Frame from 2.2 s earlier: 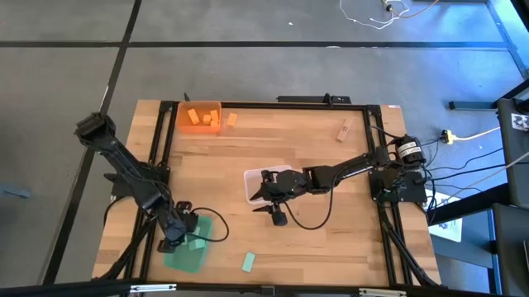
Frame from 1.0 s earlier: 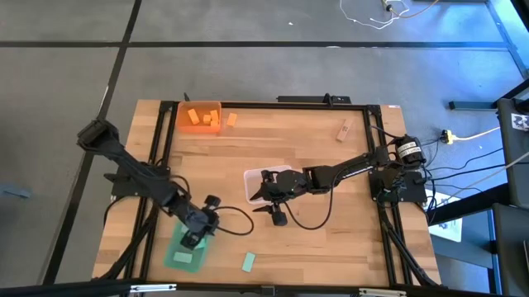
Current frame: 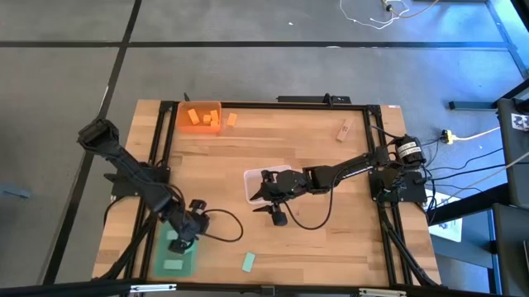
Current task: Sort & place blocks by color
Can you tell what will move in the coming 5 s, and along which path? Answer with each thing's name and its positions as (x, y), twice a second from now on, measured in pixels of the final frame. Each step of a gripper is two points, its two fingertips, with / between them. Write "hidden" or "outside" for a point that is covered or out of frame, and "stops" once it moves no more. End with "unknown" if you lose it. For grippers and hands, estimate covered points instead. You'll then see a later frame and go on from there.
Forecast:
robot's left gripper: (197, 230)/(195, 236) (201, 226)/(198, 232) (206, 208)/(204, 215) (211, 195)/(211, 201) (213, 190)/(213, 196) (216, 184)/(215, 190) stops
robot's right gripper: (253, 211)/(250, 200) (259, 207)/(257, 196) (272, 188)/(276, 178) (303, 164)/(312, 160) (327, 133)/(337, 133) (332, 133)/(341, 135) (334, 137)/(342, 140) (334, 138)/(343, 140) (336, 133)/(342, 136) (336, 133)/(341, 134) (322, 148)/(328, 147)

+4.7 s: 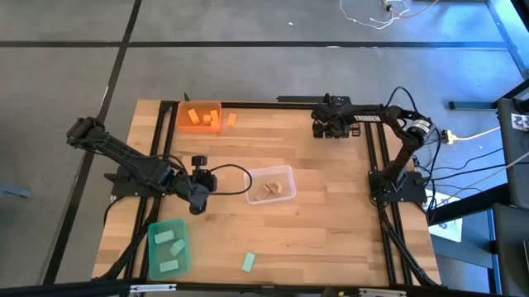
plain wooden block: hidden hidden hidden hidden hidden (274, 180) (273, 180) (272, 181) (271, 181) (265, 183) (261, 185)
robot's right gripper: (332, 137)/(338, 137) (318, 156)/(323, 154) (305, 150)/(310, 148) (289, 167)/(293, 163) (283, 191)/(286, 186) (280, 189)/(283, 183) (281, 189)/(284, 183) (281, 189)/(284, 183) (281, 189)/(283, 182) (280, 191)/(282, 183) (275, 193)/(277, 184)

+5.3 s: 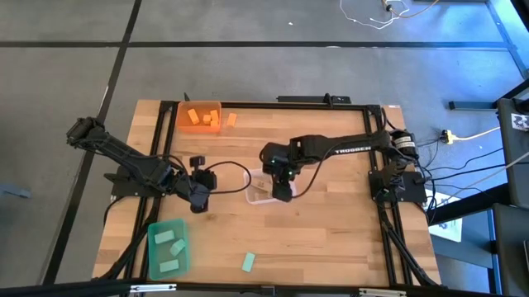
robot's left gripper: (216, 181)/(216, 187) (216, 187)/(217, 193) (216, 197)/(217, 203) (213, 216)/(214, 221) (218, 235)/(217, 241) (228, 236)/(227, 243) (234, 246)/(233, 253) (238, 237)/(239, 244) (236, 239)/(237, 246) (240, 241)/(242, 247) (243, 238)/(247, 242)
robot's right gripper: (273, 193)/(274, 184) (274, 207)/(273, 195) (266, 241)/(262, 229) (261, 250)/(255, 239) (273, 245)/(269, 233) (285, 217)/(287, 205) (292, 200)/(294, 188) (299, 188)/(302, 175) (296, 194)/(298, 181) (298, 204)/(297, 191) (299, 204)/(297, 191)

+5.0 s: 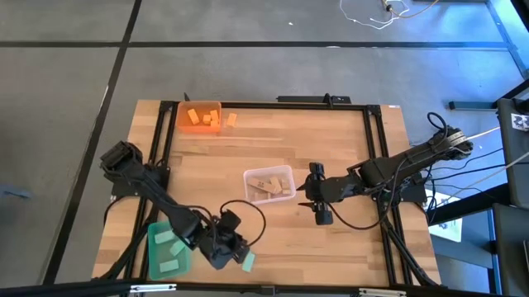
robot's left gripper: (243, 238)/(247, 242) (237, 249)/(242, 252) (237, 254)/(244, 255) (247, 263)/(255, 266) (244, 264)/(252, 266) (240, 256)/(248, 261) (240, 257)/(249, 262) (245, 256)/(253, 261) (244, 257)/(252, 262) stops

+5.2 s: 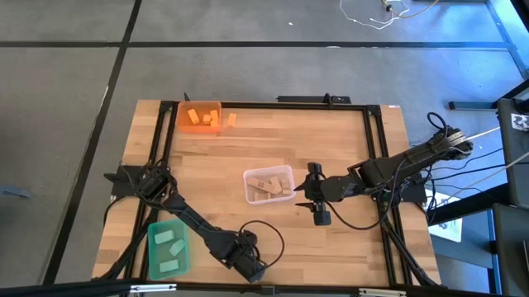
robot's left gripper: (241, 257)/(249, 262) (233, 249)/(241, 254) (231, 245)/(239, 251) (231, 245)/(239, 250) (233, 243)/(240, 249) (234, 244)/(239, 249) (233, 240)/(236, 247) (213, 245)/(215, 253) (179, 245)/(183, 252) (172, 242)/(177, 248) (170, 239)/(176, 245)

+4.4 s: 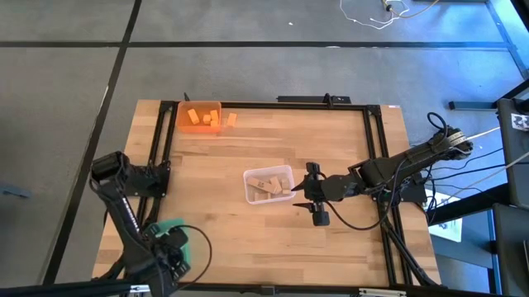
robot's left gripper: (172, 242)/(177, 248) (170, 240)/(176, 245) (171, 239)/(176, 245) (174, 237)/(179, 244) (172, 237)/(177, 244) (168, 230)/(174, 237) (172, 214)/(179, 221) (195, 170)/(202, 177) (231, 125)/(237, 131) (232, 115)/(238, 118) (236, 121)/(243, 125)
robot's right gripper: (293, 205)/(292, 192) (293, 205)/(292, 192) (293, 205)/(292, 192) (293, 205)/(292, 192) (293, 205)/(292, 192) (293, 205)/(292, 192) (292, 205)/(290, 192) (283, 193)/(284, 180) (280, 172)/(284, 161) (281, 170)/(286, 158) (283, 170)/(288, 159)

